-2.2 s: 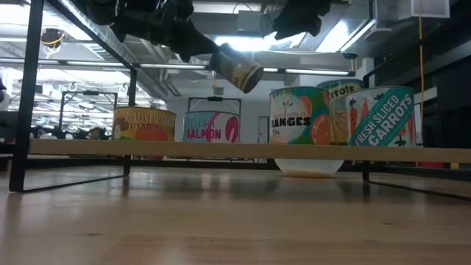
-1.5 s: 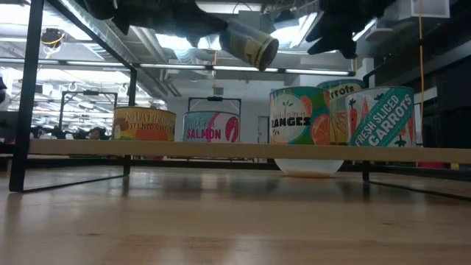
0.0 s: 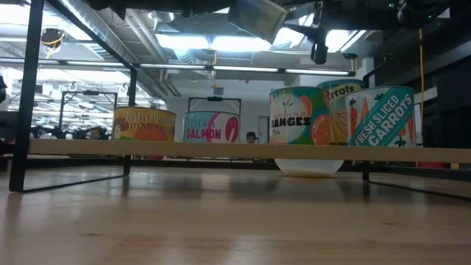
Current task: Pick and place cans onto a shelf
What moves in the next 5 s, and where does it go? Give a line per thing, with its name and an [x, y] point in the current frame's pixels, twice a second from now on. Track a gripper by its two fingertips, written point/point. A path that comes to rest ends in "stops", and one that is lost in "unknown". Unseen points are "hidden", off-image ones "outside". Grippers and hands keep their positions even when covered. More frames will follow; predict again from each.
peas can: [257, 16] [257, 17] [256, 17] [256, 18] [258, 22] [260, 26] [261, 30] [267, 31] [259, 52] [271, 90] [279, 101]
robot's left gripper: outside [235, 1]/[235, 1] [235, 5]/[235, 5] [234, 8]/[234, 8] [235, 7]/[234, 7] [234, 11]/[234, 11] [228, 35]/[227, 35] [216, 54]/[217, 54] [210, 58]/[211, 59] [208, 62]/[209, 63] [209, 62]/[209, 63]
robot's right gripper: [280, 3]/[279, 23] [280, 3]/[279, 22] [280, 9]/[280, 12] [280, 9]/[280, 10] [280, 12]/[280, 12] [280, 21]/[280, 21] [281, 16]/[281, 16] [292, 1]/[292, 1] [267, 19]/[267, 19] [283, 55]/[283, 55] [291, 61]/[291, 61]

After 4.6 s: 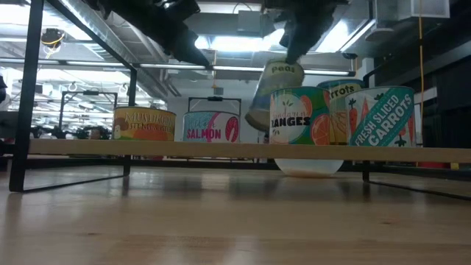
peas can: [274, 97] [280, 102] [286, 108] [289, 111] [292, 113] stops
robot's left gripper: [208, 62]/[209, 63] [209, 62]/[209, 63] [209, 62]/[209, 62] [209, 62]/[209, 63] [209, 62]/[209, 63] [209, 63]/[209, 63] [209, 63]/[209, 63] [207, 45]/[207, 45] [160, 14]/[160, 14] [124, 1]/[124, 0] outside
robot's right gripper: [288, 62]/[288, 62] [293, 65]/[293, 65] [300, 78]/[300, 78] [298, 81]/[298, 81] [299, 81]/[298, 82] [297, 80]/[296, 82] [291, 72]/[287, 79] [300, 2]/[295, 14] outside outside outside

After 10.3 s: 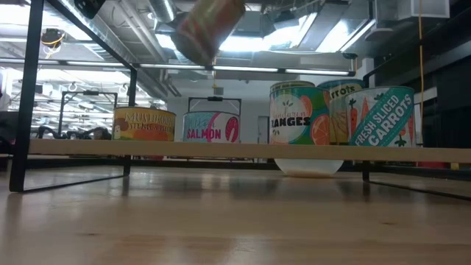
green beans can: [209, 24] [221, 56] [225, 85] [229, 108] [231, 109] [233, 110] stops
robot's right gripper: outside [238, 22]/[238, 22] [244, 56]/[244, 56] [239, 79]/[239, 79] [240, 77]/[239, 78] [239, 77]/[238, 78] [243, 60]/[239, 64] [279, 16]/[274, 21] stops

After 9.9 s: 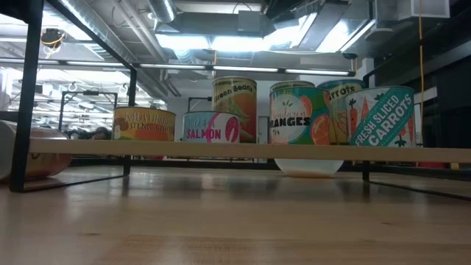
orange and red corn can: [25, 151] [18, 150] [15, 150] [16, 149] [18, 149] [26, 142] [33, 135] [50, 141] stops
robot's left gripper: outside outside outside outside outside outside [26, 90]/[26, 90] [62, 94]/[62, 94] [64, 94]/[64, 95] [59, 91]/[62, 95] [58, 65]/[61, 65]

